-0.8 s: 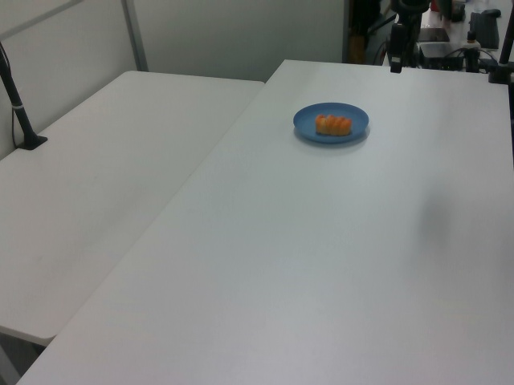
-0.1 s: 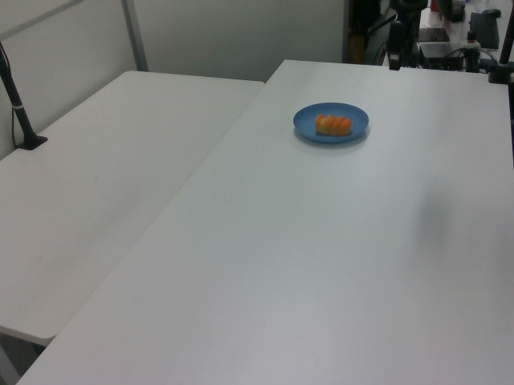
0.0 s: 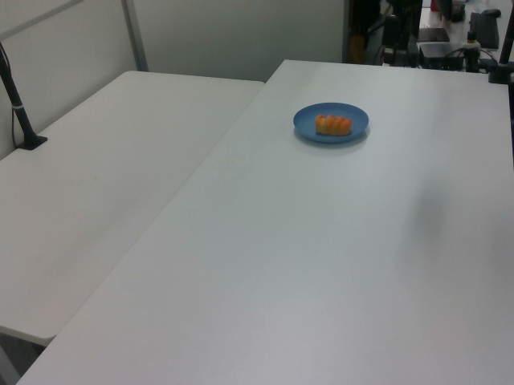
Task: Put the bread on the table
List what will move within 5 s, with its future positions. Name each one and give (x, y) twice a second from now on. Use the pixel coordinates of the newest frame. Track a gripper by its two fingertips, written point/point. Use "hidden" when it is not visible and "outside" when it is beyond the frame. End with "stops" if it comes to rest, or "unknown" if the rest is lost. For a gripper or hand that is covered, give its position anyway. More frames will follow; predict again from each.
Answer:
orange bread roll: (333, 125) (333, 125) (333, 125) (333, 125) (333, 125) (332, 116) (335, 98) (360, 90) (394, 108) (417, 124) (426, 128)
gripper: (401, 50)/(389, 64) (371, 51)/(358, 64) (352, 77)/(342, 92) (337, 106)/(328, 121) (335, 122)/(327, 134) (331, 119)/(326, 126) (335, 94)/(329, 102) (354, 90)/(349, 97) (397, 112)/(391, 119) (417, 125)/(414, 133) (426, 123)/(421, 135)

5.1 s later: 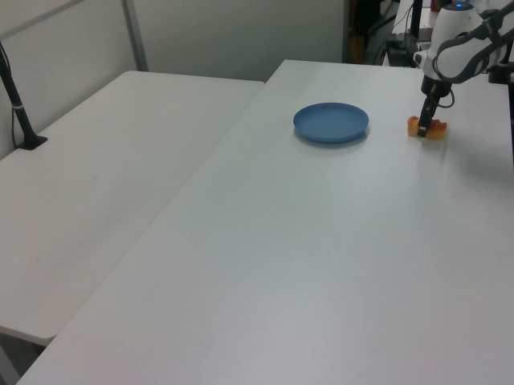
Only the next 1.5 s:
gripper: (426, 122)/(421, 135) (427, 112)/(420, 127) (408, 72)/(399, 86) (384, 75)/(371, 90)

